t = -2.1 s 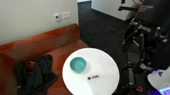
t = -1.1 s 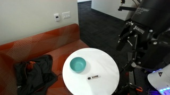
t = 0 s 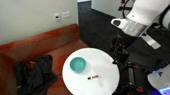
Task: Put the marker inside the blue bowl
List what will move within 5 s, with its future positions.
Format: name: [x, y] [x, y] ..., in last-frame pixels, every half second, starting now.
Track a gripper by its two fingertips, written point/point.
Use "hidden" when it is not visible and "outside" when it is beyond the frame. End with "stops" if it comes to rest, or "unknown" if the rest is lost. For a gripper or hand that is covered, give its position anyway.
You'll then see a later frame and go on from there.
gripper: [110, 52]/[114, 63] [107, 55]/[109, 64] [107, 55]/[109, 65] [107, 58]/[109, 69] [105, 63]/[108, 73] [103, 68]/[106, 78] [98, 69]/[101, 79] [95, 70]/[97, 79] [94, 72]/[96, 80] [94, 73]/[95, 80] [94, 76]/[94, 77]

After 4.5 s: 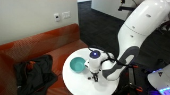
black and white marker: [94, 77] [94, 76] [94, 75] [94, 72] [93, 68] [92, 66] [89, 65] [83, 64] [80, 64] [79, 65] [78, 66]
gripper: [94, 73]/[95, 80] [94, 76]/[94, 78] [94, 75]/[94, 77] [95, 72]/[95, 73] [94, 67]/[93, 68] [93, 66]/[93, 68] [89, 65]/[88, 66] [84, 63]/[83, 64] [81, 63]/[80, 64] [80, 65]/[78, 65] [81, 64]/[76, 66]

